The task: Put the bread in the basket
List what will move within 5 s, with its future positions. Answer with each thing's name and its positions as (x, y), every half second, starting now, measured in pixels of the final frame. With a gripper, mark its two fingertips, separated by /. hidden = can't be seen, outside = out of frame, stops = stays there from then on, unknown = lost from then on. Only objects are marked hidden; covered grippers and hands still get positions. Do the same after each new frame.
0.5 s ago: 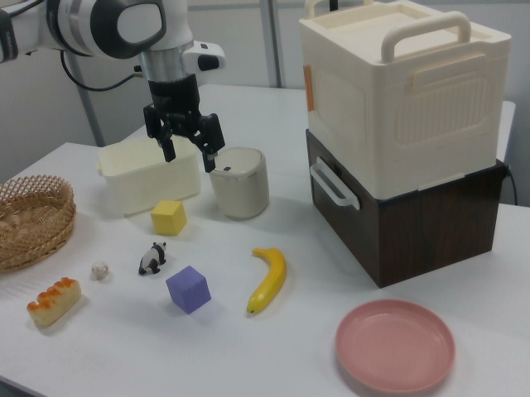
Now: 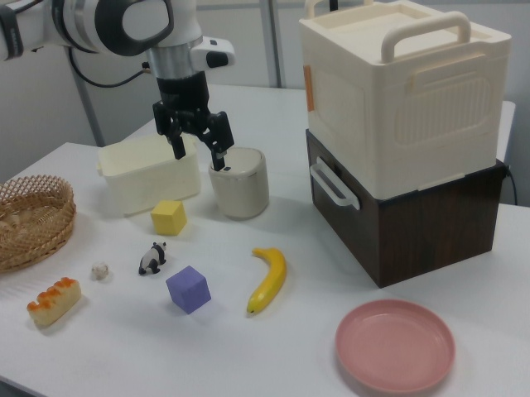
bread with orange topping: (55, 301) (55, 301) (55, 301) (55, 301) (55, 301) (55, 301) (55, 301) (55, 301) (53, 296) (51, 291) (43, 258)
gripper: (215, 167)/(180, 157) (216, 165)/(181, 155) (215, 165)/(179, 155) (208, 174)/(172, 165) (160, 183)/(126, 176) (99, 215)/(65, 207) (80, 244)/(46, 237) (75, 279)/(41, 272) (81, 293)/(49, 286) (73, 294)/(55, 290) (67, 250)/(49, 247)

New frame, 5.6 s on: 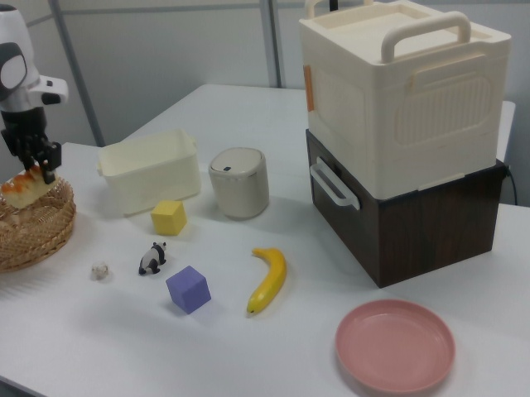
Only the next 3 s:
bread with orange topping: (28, 187) (26, 204) (24, 221) (25, 225) stops
gripper: (50, 182)/(33, 175) (32, 197)/(17, 190) (27, 216)/(11, 209) (33, 207)/(12, 196) (53, 176)/(28, 168) (107, 154)/(75, 149) (168, 164)/(133, 159)

